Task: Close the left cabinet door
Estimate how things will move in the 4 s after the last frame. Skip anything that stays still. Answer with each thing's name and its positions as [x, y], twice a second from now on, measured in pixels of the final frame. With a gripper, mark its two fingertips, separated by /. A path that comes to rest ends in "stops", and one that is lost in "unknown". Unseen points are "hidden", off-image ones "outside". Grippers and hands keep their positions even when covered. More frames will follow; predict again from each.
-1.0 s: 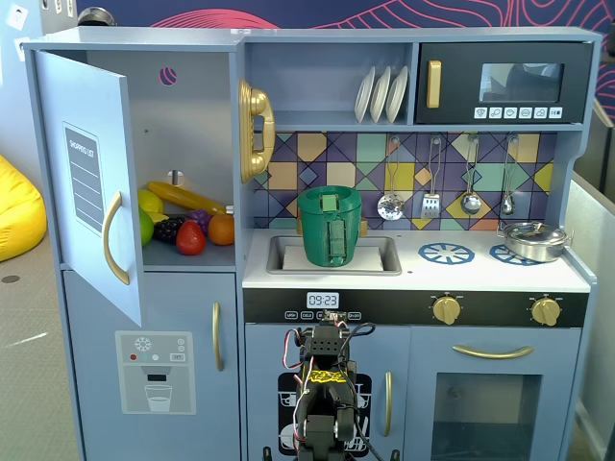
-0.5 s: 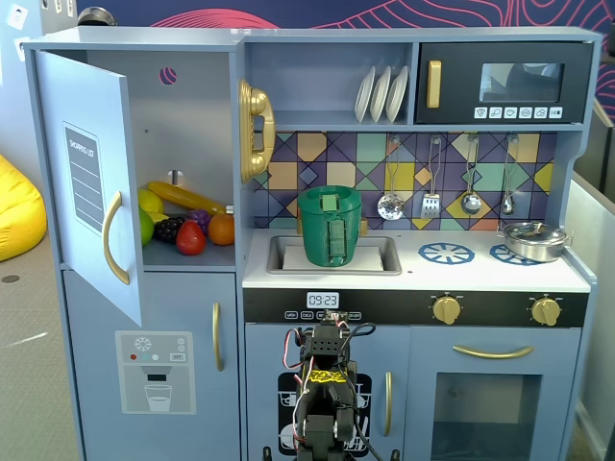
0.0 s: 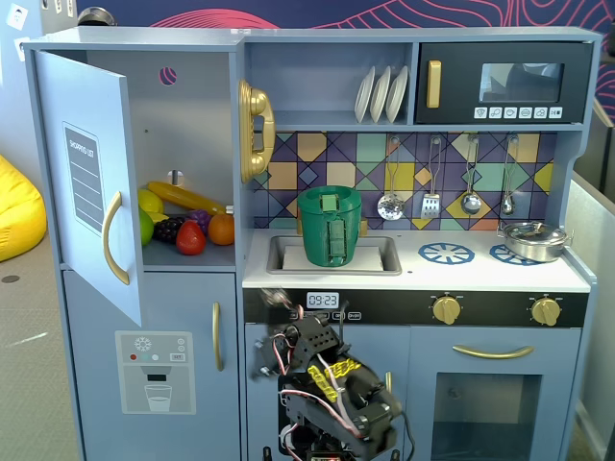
blue cabinet door with shopping list: [91, 181] [91, 181] [91, 181] [92, 181] [106, 175] [128, 164] [138, 159] stops
gripper: [281, 390]/[281, 390] [171, 324]/[171, 324] [119, 294]/[119, 294] [116, 282]/[116, 282] [126, 273]/[126, 273] [178, 246]/[178, 246] [218, 224]/[218, 224] [242, 286]/[242, 286] [335, 383]/[335, 383]

